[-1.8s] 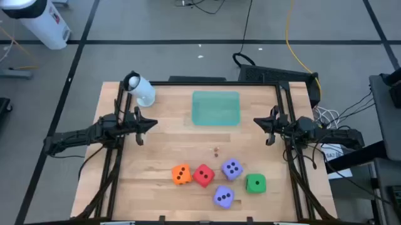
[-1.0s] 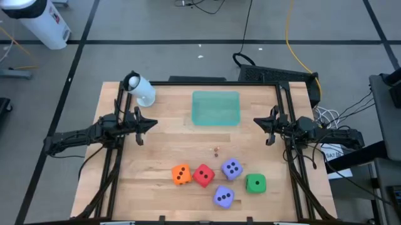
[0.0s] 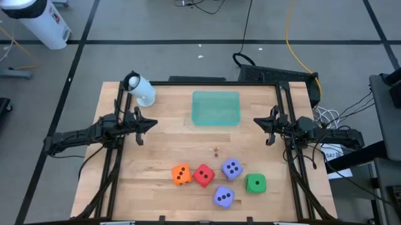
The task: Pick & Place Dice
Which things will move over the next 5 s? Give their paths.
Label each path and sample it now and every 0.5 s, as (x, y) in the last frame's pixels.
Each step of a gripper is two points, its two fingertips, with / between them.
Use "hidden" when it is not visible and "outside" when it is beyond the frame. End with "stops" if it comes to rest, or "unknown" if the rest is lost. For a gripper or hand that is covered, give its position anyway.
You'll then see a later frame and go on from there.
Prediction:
robot's left gripper: (158, 121)/(158, 123) (157, 120)/(157, 121) (157, 120)/(158, 121) (157, 118)/(157, 119) (156, 115)/(156, 115) (152, 114)/(153, 114) stops
robot's right gripper: (253, 121)/(253, 121) (254, 119)/(254, 119) (254, 119)/(254, 119) (250, 120)/(250, 120) (246, 118)/(246, 117) (249, 139)/(249, 137) (253, 164)/(254, 151) (260, 184)/(262, 167) (257, 190)/(257, 173) (256, 192)/(256, 175) (256, 192)/(256, 176)

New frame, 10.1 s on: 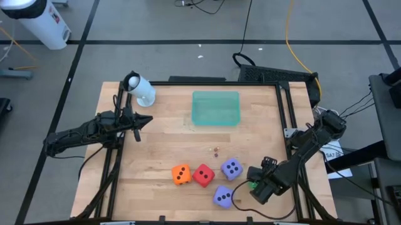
green die: (258, 181) (258, 181) (256, 184) (254, 186) (255, 186) (255, 185) (255, 185) (254, 185) (253, 184) (251, 177) (246, 156)
robot's right gripper: (259, 191)/(263, 174) (259, 189)/(263, 173) (253, 193)/(256, 175) (252, 190)/(256, 173) (253, 193)/(258, 176) (259, 193)/(263, 176) (256, 194)/(259, 177) (256, 188)/(260, 173) (256, 187)/(260, 172) (250, 181)/(255, 166) (247, 175)/(249, 160)

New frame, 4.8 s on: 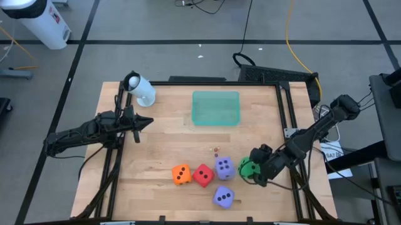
green die: (249, 167) (241, 138) (233, 112) (229, 108) (229, 109) (230, 109) (229, 110) (225, 110) (220, 108) (219, 106) (217, 103)
robot's left gripper: (154, 119)/(154, 120) (153, 119)/(154, 120) (153, 118)/(154, 119) (153, 116)/(153, 117) (152, 113)/(152, 114) (152, 112)/(152, 113) (155, 112)/(155, 113) (174, 109)/(174, 109) (197, 104)/(197, 104) (212, 102)/(212, 102) (215, 102)/(215, 102)
robot's right gripper: (249, 178)/(252, 163) (236, 153)/(239, 138) (232, 117)/(237, 101) (228, 114)/(228, 99) (227, 114)/(227, 100) (227, 117)/(227, 103) (228, 116)/(228, 102) (224, 115)/(224, 101) (221, 117)/(219, 103) (219, 115)/(217, 100) (217, 111)/(217, 96)

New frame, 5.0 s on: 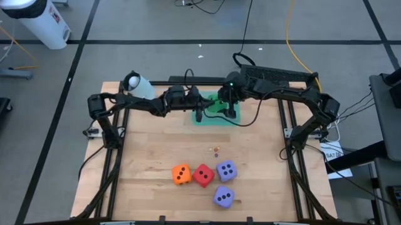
green die: (217, 103) (221, 105) (224, 106) (226, 107) (222, 106) (219, 104) (217, 102) (216, 103) (216, 103) (212, 103) (209, 103)
robot's left gripper: (215, 102)/(215, 102) (219, 104)/(219, 104) (218, 105)/(218, 105) (222, 106)/(222, 106) (223, 106)/(223, 106) (221, 107)/(221, 107) (218, 99)/(218, 99) (193, 100)/(193, 100) (186, 102)/(186, 102) (187, 104)/(187, 104) (186, 107)/(186, 108)
robot's right gripper: (217, 111)/(217, 96) (221, 113)/(222, 98) (221, 112)/(223, 98) (220, 115)/(221, 101) (216, 114)/(217, 99) (216, 112)/(217, 98) (220, 110)/(222, 95) (227, 105)/(231, 92) (229, 101)/(229, 100) (222, 99)/(222, 99) (216, 99)/(216, 98)

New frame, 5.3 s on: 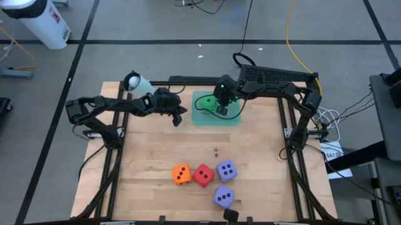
robot's left gripper: (187, 111)/(187, 111) (192, 112)/(192, 112) (194, 112)/(194, 112) (189, 107)/(189, 107) (176, 107)/(176, 107) (173, 108)/(173, 108) (173, 108)/(173, 108) (173, 109)/(173, 109) stops
robot's right gripper: (216, 101)/(216, 101) (213, 106)/(213, 105) (209, 105)/(209, 105) (216, 100)/(216, 100) (229, 105)/(229, 105) (239, 116)/(239, 116) (235, 134)/(236, 128) (228, 168)/(224, 151) (227, 176)/(222, 158) (229, 177)/(224, 160) (229, 178)/(223, 161)

